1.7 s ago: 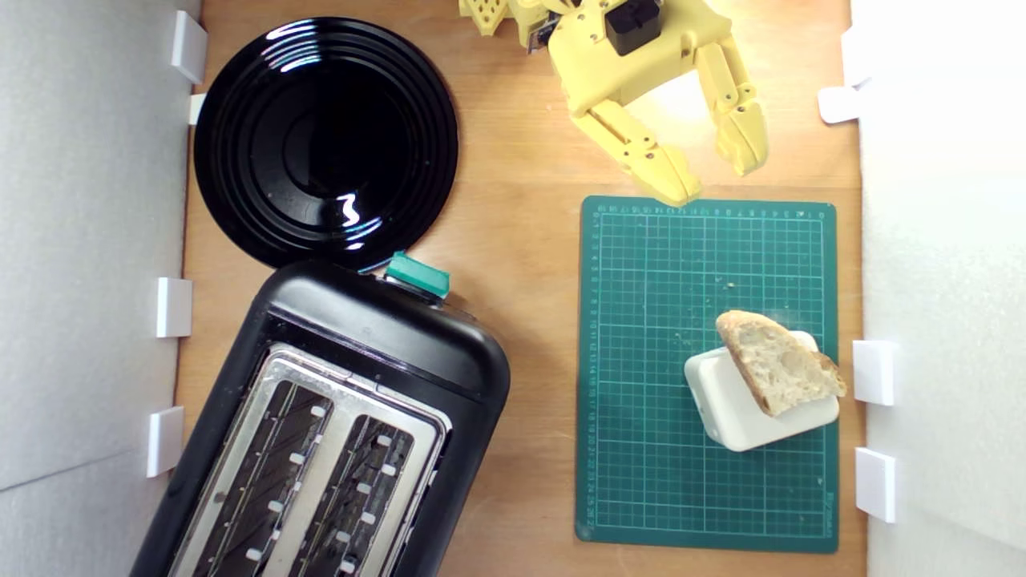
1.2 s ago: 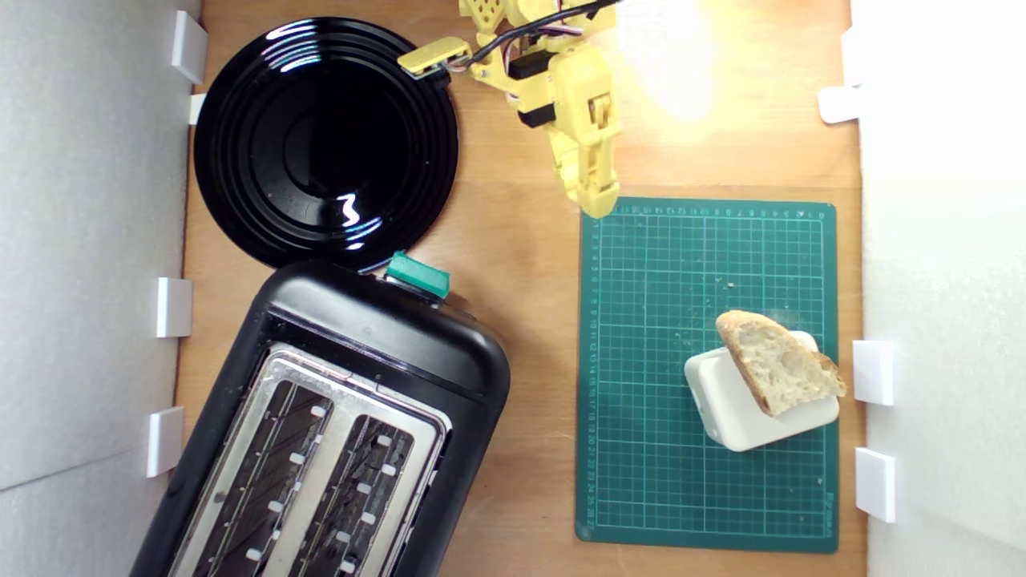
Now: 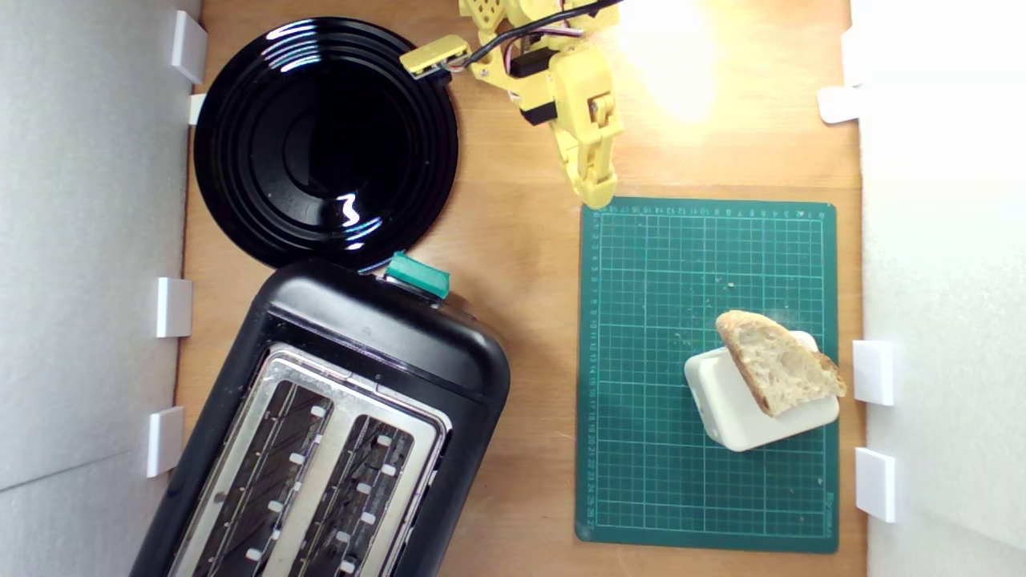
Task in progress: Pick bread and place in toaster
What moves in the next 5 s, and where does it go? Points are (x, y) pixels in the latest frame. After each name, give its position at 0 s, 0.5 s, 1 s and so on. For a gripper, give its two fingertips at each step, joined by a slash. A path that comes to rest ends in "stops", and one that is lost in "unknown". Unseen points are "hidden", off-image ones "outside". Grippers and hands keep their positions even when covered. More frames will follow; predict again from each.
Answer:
yellow gripper: (588, 196)/(600, 205) (600, 200)/(615, 210) (612, 204)/(630, 215) (627, 211)/(650, 223) (638, 226)/(664, 238) (648, 239)/(675, 250) (660, 248)/(689, 259) (673, 258)/(704, 270) (686, 276)/(721, 288) (699, 293)/(737, 306) (696, 298)/(744, 314)

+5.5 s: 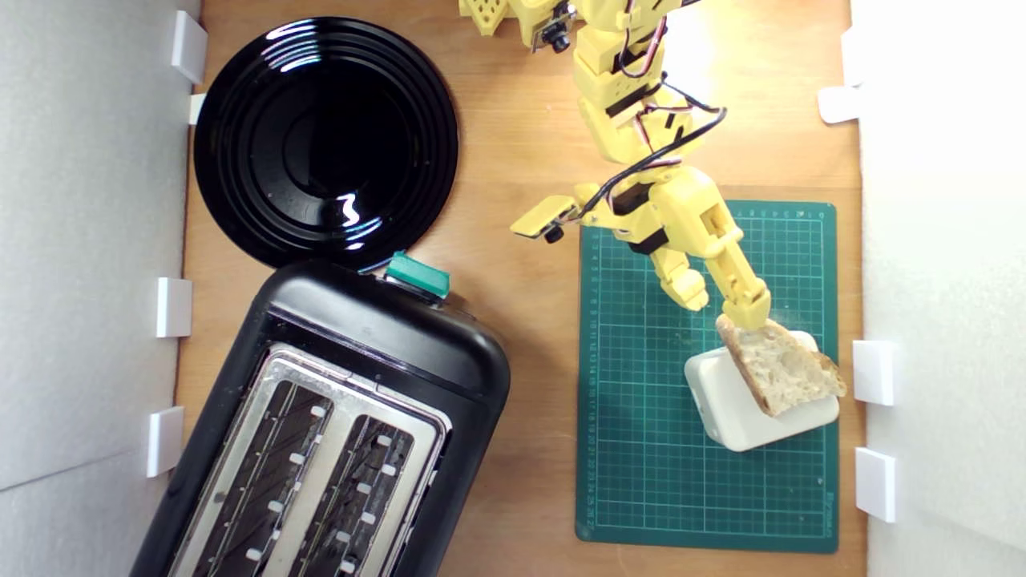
slice of bread: (779, 364) (779, 364) (779, 364) (779, 364) (779, 364) (779, 364) (780, 364) (781, 365) (784, 366) (802, 374) (809, 385)
yellow gripper: (697, 306)/(752, 325) (702, 314)/(757, 333) (713, 319)/(771, 338) (718, 324)/(776, 343) (723, 329)/(781, 348) (725, 331)/(782, 349) (725, 332)/(777, 350) (729, 334)/(773, 349) (735, 336)/(770, 348) (747, 340)/(780, 352) (748, 346)/(783, 358)

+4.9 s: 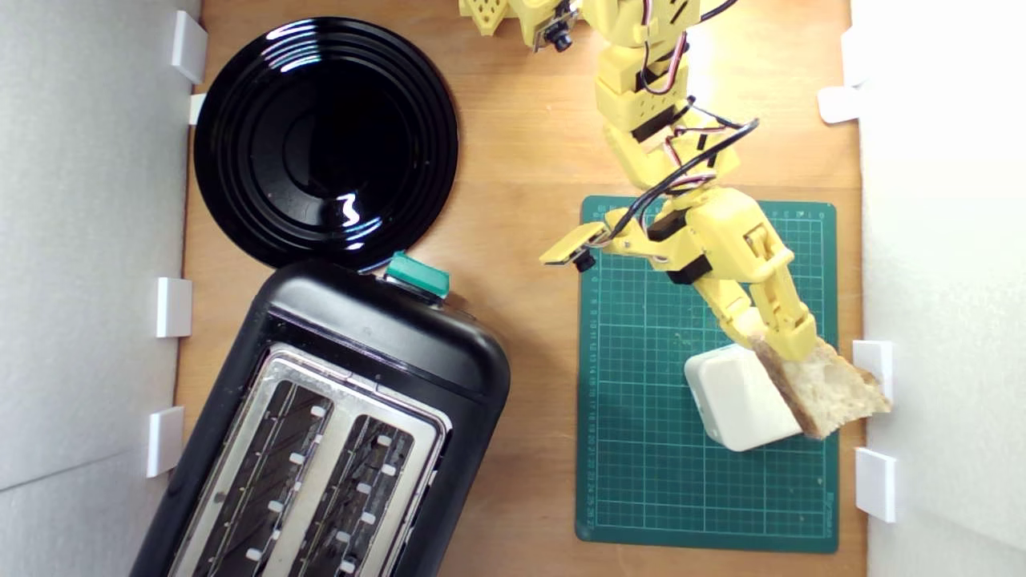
slice of bread: (819, 381) (770, 397) (722, 414) (646, 419) (478, 385) (388, 363) (348, 345) (297, 333) (295, 337) (291, 335) (276, 316)
yellow gripper: (758, 345)/(792, 357) (705, 352)/(746, 362) (652, 359)/(700, 367) (578, 356)/(631, 362) (434, 312)/(483, 323) (355, 288)/(407, 307) (317, 276)/(377, 301) (279, 266)/(331, 297) (274, 275)/(328, 305) (267, 276)/(323, 307) (250, 252)/(308, 288)

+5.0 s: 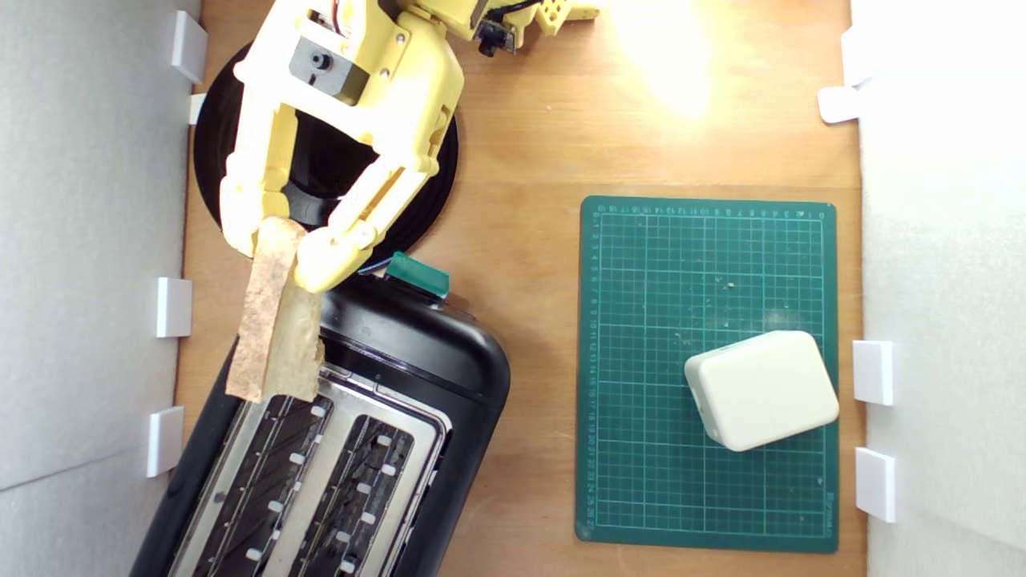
slice of bread: (276, 316) (265, 317) (273, 337) (276, 338) (269, 349) (260, 361) (268, 390) (264, 401) (263, 403) (266, 417) (268, 431)
yellow gripper: (250, 252)/(308, 288) (239, 260)/(292, 295) (245, 277)/(298, 313) (247, 280)/(301, 316) (240, 290)/(295, 325) (231, 300)/(285, 335) (249, 331)/(301, 364) (250, 340)/(301, 374) (248, 342)/(298, 378) (243, 352)/(297, 393) (238, 362)/(296, 408)

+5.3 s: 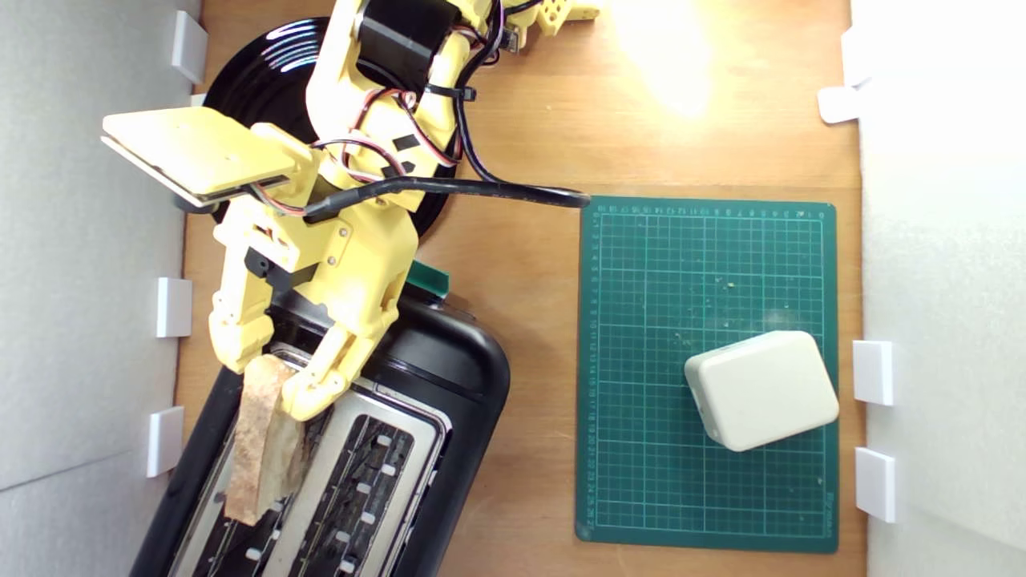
yellow gripper: (236, 369)/(295, 417) (256, 357)/(324, 412) (276, 345)/(353, 408) (324, 309)/(399, 364) (412, 237)/(472, 261) (500, 165)/(545, 158) (559, 125)/(590, 108) (574, 131)/(593, 138) (572, 149)/(587, 156) (569, 168)/(580, 175) (566, 185)/(575, 192)

